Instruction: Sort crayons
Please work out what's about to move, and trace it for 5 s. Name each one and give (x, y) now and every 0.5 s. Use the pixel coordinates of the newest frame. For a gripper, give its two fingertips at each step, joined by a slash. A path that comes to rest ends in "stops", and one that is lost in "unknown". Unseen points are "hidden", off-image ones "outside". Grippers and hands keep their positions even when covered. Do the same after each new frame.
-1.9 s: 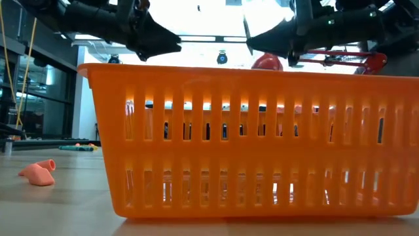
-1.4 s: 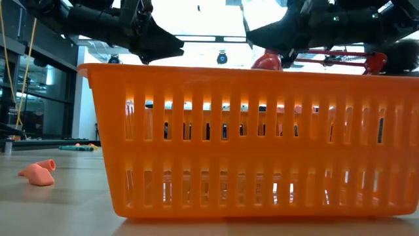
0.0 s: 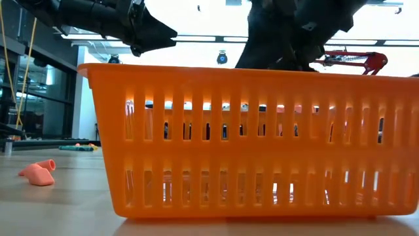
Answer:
robot's left gripper: (176, 43)/(177, 35) (179, 27)/(182, 22) (181, 25)/(182, 11) (184, 4)/outside (184, 12)/outside (184, 11)/outside (184, 9)/outside outside outside (179, 4)/outside outside
robot's right gripper: (231, 87)/(244, 101) (256, 63)/(262, 63) (257, 37)/(261, 54) (365, 77)/(369, 85) (417, 126)/(414, 124) (412, 148)/(408, 145) (416, 161)/(411, 157) (410, 158)/(410, 158) (347, 120)/(347, 120) outside outside

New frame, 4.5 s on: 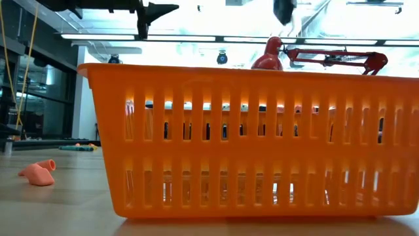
robot's left gripper: (179, 4)/outside outside outside outside outside outside (182, 38)/(185, 23) (180, 42)/(184, 30) (176, 57)/(180, 46) (171, 55)/(173, 44) (178, 35)/(179, 22)
robot's right gripper: outside outside (226, 17)/(226, 17) (213, 70)/(213, 70) (220, 80)/(225, 89) (260, 52)/(270, 70) (298, 100)/(308, 103) (295, 147)/(305, 147) (302, 161)/(307, 160) (301, 120)/(301, 120) (250, 53)/(250, 53)

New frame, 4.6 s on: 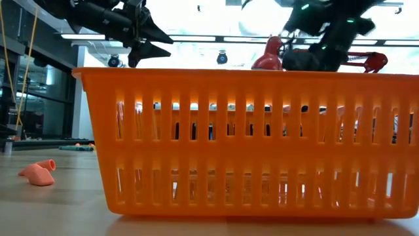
teal crayon: (69, 148) (69, 148) (69, 148) (69, 148) (69, 148) (69, 148) (69, 148) (69, 148) (66, 148) (61, 148) (58, 149)
robot's left gripper: (171, 54)/(173, 43) (178, 33)/(179, 21) (178, 34)/(180, 21) (178, 32)/(180, 20) (178, 33)/(180, 20) (119, 99)/(121, 97) (94, 132)/(86, 133) (99, 141)/(90, 142) (84, 149)/(75, 148) (89, 151)/(82, 151) (101, 139)/(101, 139)
robot's right gripper: (295, 115)/(295, 115) (248, 48)/(248, 48) (243, 83)/(243, 83) (215, 110)/(217, 112) (213, 83)/(225, 98) (276, 64)/(288, 72) (273, 70)/(286, 78) stops

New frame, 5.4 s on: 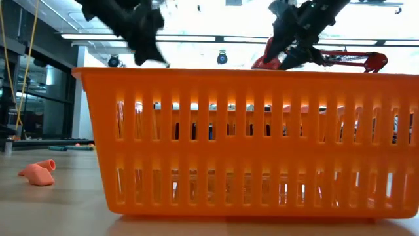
teal crayon: (166, 71) (198, 26) (218, 56) hidden hidden hidden hidden hidden hidden hidden hidden
teal crayon: (58, 149) (58, 149) (58, 149) (58, 149) (58, 149) (58, 149) (58, 149) (58, 149) (58, 149) hidden (200, 14)
robot's left gripper: (169, 65)/(169, 65) (195, 13)/(195, 13) (218, 44)/(218, 44) (215, 91)/(216, 90) (208, 81)/(216, 72) (103, 97)/(108, 97) (70, 124)/(64, 125) (71, 145)/(59, 147) (59, 150)/(53, 151) (112, 131)/(112, 131) (190, 12)/(190, 12)
robot's right gripper: (266, 63)/(276, 73) (243, 19)/(247, 36) (256, 18)/(259, 34) (266, 25)/(270, 39) (267, 27)/(272, 41) (268, 27)/(272, 41) (268, 27)/(272, 41) (268, 29)/(273, 43) (268, 30)/(273, 43) (268, 31)/(274, 44) (266, 18)/(268, 34)

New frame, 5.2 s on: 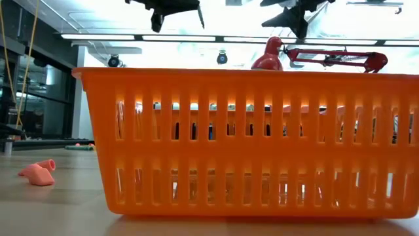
robot's left gripper: (198, 5)/(198, 5) (205, 7)/(205, 7) (220, 107)/(220, 107) (216, 113)/(223, 106) (196, 20)/(199, 7) outside outside outside outside outside (165, 12)/outside
robot's right gripper: (262, 7)/(264, 25) (262, 4)/(263, 22) (261, 8)/(263, 25) (261, 9)/(263, 26) (272, 55)/(282, 68) (271, 115)/(287, 121) (269, 152)/(287, 154) (275, 155)/(286, 155) (304, 143)/(304, 143) (299, 109)/(299, 109) (244, 40)/(244, 40)

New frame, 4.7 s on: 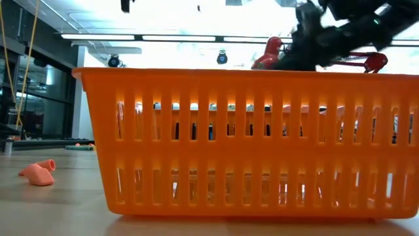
dark green crayon: (264, 69) (235, 26) hidden hidden hidden hidden hidden hidden hidden hidden hidden
robot's left gripper: outside (167, 18)/(168, 3) (167, 18)/(168, 2) (167, 18)/(168, 2) (167, 18)/(168, 2) (167, 18)/(168, 3) (167, 18)/(168, 3) (167, 17)/(167, 1) (167, 14)/outside (167, 15)/outside (103, 89)/(109, 87)
robot's right gripper: (269, 72)/(269, 73) (236, 28)/(236, 28) (229, 52)/(229, 52) (228, 114)/(228, 114) (235, 119)/(235, 119) (235, 118)/(236, 118) (227, 111)/(236, 118) (243, 68)/(251, 77) (262, 39)/(266, 47) (250, 9)/(250, 18) (248, 18)/(250, 26)

